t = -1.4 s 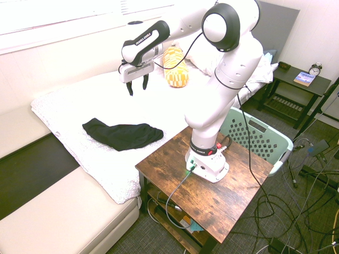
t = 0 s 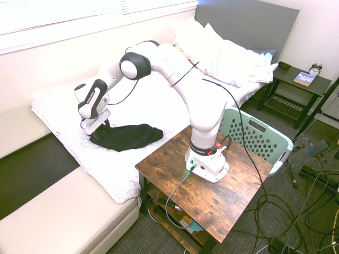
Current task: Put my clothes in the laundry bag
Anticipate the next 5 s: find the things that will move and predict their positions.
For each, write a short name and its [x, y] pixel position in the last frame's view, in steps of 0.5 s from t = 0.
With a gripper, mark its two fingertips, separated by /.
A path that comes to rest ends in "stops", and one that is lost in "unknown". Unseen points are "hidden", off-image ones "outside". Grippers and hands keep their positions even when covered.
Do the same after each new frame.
black garment: [123, 135] [124, 135] [125, 135] [126, 134] [128, 132] [130, 108] [163, 71] [223, 81] [247, 110] hidden hidden
robot gripper: [97, 140]/[110, 131] [103, 139]/[113, 130] [108, 137]/[117, 129] [114, 132]/[121, 126] [120, 124]/[125, 121] [130, 93]/[133, 91] [167, 50]/[171, 49] [226, 57]/[229, 56] [255, 86]/[258, 84] [250, 94]/[254, 91] [215, 78]/[224, 73]

